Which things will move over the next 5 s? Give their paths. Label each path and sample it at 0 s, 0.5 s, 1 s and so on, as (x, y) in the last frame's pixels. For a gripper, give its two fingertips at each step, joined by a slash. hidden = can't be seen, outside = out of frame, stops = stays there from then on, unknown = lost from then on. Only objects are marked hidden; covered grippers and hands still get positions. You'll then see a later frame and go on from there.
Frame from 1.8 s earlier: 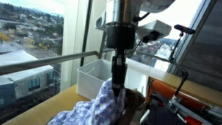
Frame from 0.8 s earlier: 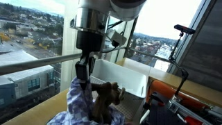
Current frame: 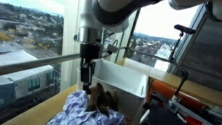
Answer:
purple checkered garment: (83, 113) (84, 114) (84, 114) (84, 114) (84, 114) (83, 115) (87, 108) (100, 78) (115, 25) (121, 6) (118, 23)
brown plush animal: (101, 99) (99, 99) (99, 99) (99, 99) (99, 100) (98, 102) hidden hidden (91, 104) (84, 110) (84, 110)
dark navy garment: hidden hidden hidden hidden hidden (85, 124) (95, 122) (107, 104) (118, 54) (119, 30) (118, 44)
cream towel: hidden hidden hidden hidden hidden hidden hidden (98, 117) (111, 68) (114, 59) (114, 66)
gripper: (89, 85)/(87, 90) (96, 63)/(94, 67) (94, 71)/(95, 80) (91, 96)/(94, 117) (99, 118)/outside (98, 122)/outside (104, 116)/(105, 122) (117, 75)/(118, 78) (129, 28)/(129, 28) (130, 14)/(130, 13) (127, 32)/(126, 32)

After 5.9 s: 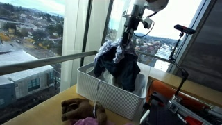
purple checkered garment: (114, 51) (112, 72) (114, 83) (114, 84) (114, 84) (114, 84) (114, 84) (115, 83) (116, 81) stops
brown plush animal: (84, 110) (84, 110) (84, 110) (84, 110) (84, 110) (84, 110) (84, 110) (84, 110) (85, 110) (85, 113) (84, 118)
dark navy garment: (118, 68) (118, 82) hidden hidden hidden hidden hidden hidden hidden hidden hidden
pink cloth: (89, 123) (89, 123) (89, 123) (89, 123) (89, 123) (89, 123) (89, 123) (89, 123) (89, 123) (85, 124) hidden
gripper: (124, 51)/(123, 51) (123, 57)/(122, 58) (122, 50)/(119, 52) (117, 58)/(116, 65) (117, 85)/(120, 103) (113, 98)/(114, 117) (106, 101)/(105, 119) (100, 97)/(97, 112) (99, 97)/(95, 110) (102, 119)/outside outside

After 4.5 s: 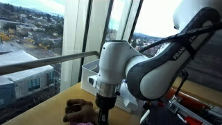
brown plush animal: (85, 113) (84, 118) (93, 92) (103, 55) (112, 48) (112, 60) (108, 65) (105, 68) stops
gripper: (101, 117)/outside outside (108, 98)/(108, 102) (116, 54)/(115, 55) (124, 46)/(123, 47) (123, 52)/(121, 53) (120, 45)/(117, 48) (113, 45)/(113, 51) (112, 52)/(118, 62) (109, 70)/(123, 84) (100, 77)/(115, 88)

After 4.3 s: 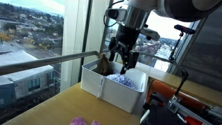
gripper: (111, 61)/(122, 73) (103, 77)/(120, 90) (98, 75)/(112, 84) (95, 77)/(109, 85) (97, 81)/(106, 86) (102, 83)/(103, 83) (102, 82)/(102, 82) (102, 57)/(102, 57) (115, 47)/(115, 47) (117, 53)/(121, 56) (112, 46)/(121, 55)

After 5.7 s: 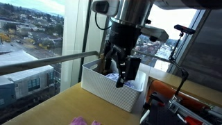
pink cloth: (85, 123) (85, 123) (85, 123) hidden hidden hidden (104, 108) (113, 84) (123, 59) (126, 55) (126, 65)
light grey cloth: hidden hidden hidden hidden hidden hidden (87, 111) (99, 78) (111, 44) (115, 38) (114, 51)
gripper: (107, 69)/(118, 84) (103, 101)/outside (89, 124)/outside outside outside outside (98, 119)/(98, 119) (105, 80)/(105, 80) (118, 41)/(118, 41) (123, 38)/(123, 38) (120, 53)/(120, 53)

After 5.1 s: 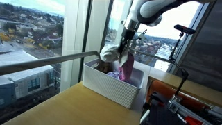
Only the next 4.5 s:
pink cloth: (126, 67) (125, 74) (124, 77) (124, 77) (124, 77) (124, 77) (124, 77) hidden (124, 77) hidden
light grey cloth: (114, 54) (112, 68) (112, 73) (112, 73) (112, 73) (112, 73) (112, 73) hidden hidden hidden
gripper: (119, 55)/(119, 55) (118, 55)/(117, 56) (114, 46)/(112, 49) (105, 50)/(103, 55) (97, 72)/(96, 89) (85, 96)/outside (61, 118)/outside outside outside outside

